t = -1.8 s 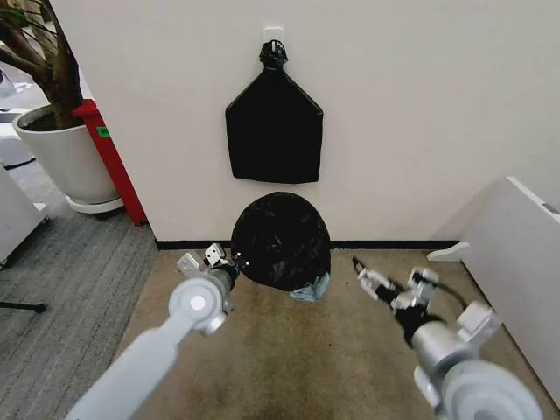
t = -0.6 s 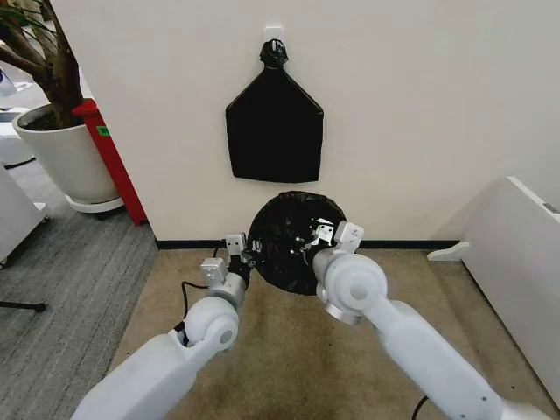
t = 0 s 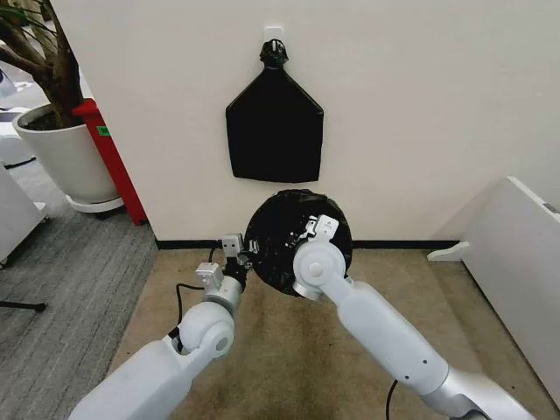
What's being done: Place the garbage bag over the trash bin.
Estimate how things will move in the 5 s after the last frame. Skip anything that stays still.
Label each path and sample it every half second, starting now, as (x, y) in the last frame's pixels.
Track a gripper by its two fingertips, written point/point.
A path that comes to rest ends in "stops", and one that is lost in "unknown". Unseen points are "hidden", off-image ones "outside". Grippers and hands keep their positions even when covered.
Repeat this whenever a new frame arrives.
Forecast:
black garbage bag: (298, 243) (294, 241) (294, 243) (290, 245) (288, 248) (289, 250) (285, 247) (281, 242) stops
light green trash bin: (298, 246) (294, 243) (294, 245) (290, 247) (289, 250) (290, 251) (286, 248) (282, 244) stops
robot's left gripper: (256, 228)/(256, 228) (251, 228)/(252, 228) (250, 229)/(251, 229) (247, 233)/(247, 233) (242, 234)/(243, 234) (240, 238)/(241, 238) (241, 238)/(241, 238) (235, 236)/(235, 236) (231, 228)/(232, 228) stops
robot's right gripper: (299, 238)/(299, 238) (281, 233)/(281, 233) (291, 237)/(291, 237) (298, 233)/(298, 233) (280, 234)/(280, 234) (279, 232)/(279, 232) (279, 238)/(279, 238) (268, 236)/(268, 236) (259, 253)/(259, 253) (262, 232)/(262, 232) (272, 227)/(272, 227)

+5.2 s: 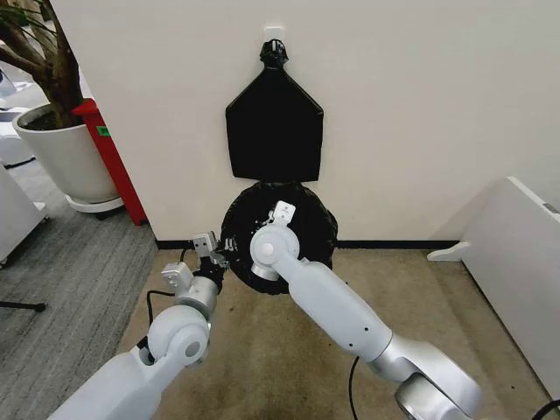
black garbage bag: (279, 239) (281, 241) (281, 241) (281, 242) (280, 238) (278, 237) (279, 238) (271, 239) (270, 254) (276, 262) (285, 259)
light green trash bin: (280, 241) (282, 242) (282, 243) (282, 244) (281, 240) (279, 239) (280, 240) (272, 241) (272, 258) (278, 269) (287, 268)
robot's left gripper: (233, 227)/(233, 227) (233, 233)/(234, 233) (233, 229)/(234, 229) (235, 233)/(235, 232) (231, 227)/(231, 227) (230, 226)/(231, 226) (231, 226)/(232, 226) (228, 233)/(228, 233) (227, 255)/(227, 255) (234, 272)/(234, 272) (243, 270)/(244, 270)
robot's right gripper: (265, 226)/(265, 226) (274, 214)/(273, 214) (267, 218)/(267, 218) (263, 220)/(262, 220) (265, 234)/(265, 234) (273, 231)/(273, 231) (288, 228)/(287, 228) (264, 224)/(264, 224) (315, 199)/(315, 199) (403, 241)/(402, 241) (362, 301)/(352, 290)

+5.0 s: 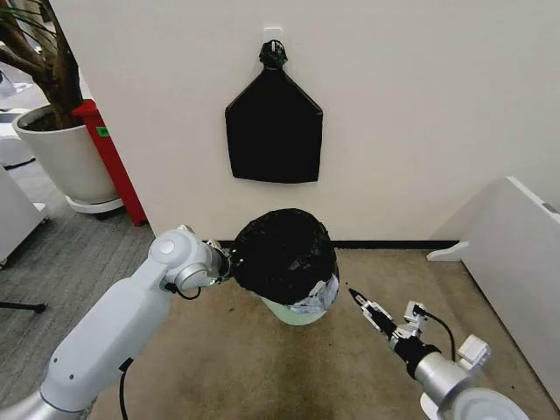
black garbage bag: (285, 259) (289, 258) (292, 257) (293, 257) (296, 270) (305, 293) (312, 303) stops
light green trash bin: (287, 268) (291, 267) (293, 265) (295, 264) (297, 276) (305, 297) (311, 307) stops
robot's left gripper: (243, 270)/(244, 270) (247, 270)/(247, 270) (250, 269)/(250, 268) (252, 268)/(252, 267) (249, 274)/(249, 274) (266, 290)/(266, 290) (270, 298)/(270, 298) (264, 301)/(273, 298) (251, 298)/(276, 288) (244, 254)/(272, 244) (176, 227)/(208, 237)
robot's right gripper: (362, 301)/(352, 290) (349, 309)/(333, 290) (352, 319)/(335, 301) (348, 316)/(337, 298) (368, 310)/(359, 290) (383, 297)/(373, 276) (381, 295)/(370, 275) (375, 292)/(363, 272) (371, 293)/(359, 273) (385, 287)/(359, 275) (411, 280)/(374, 277)

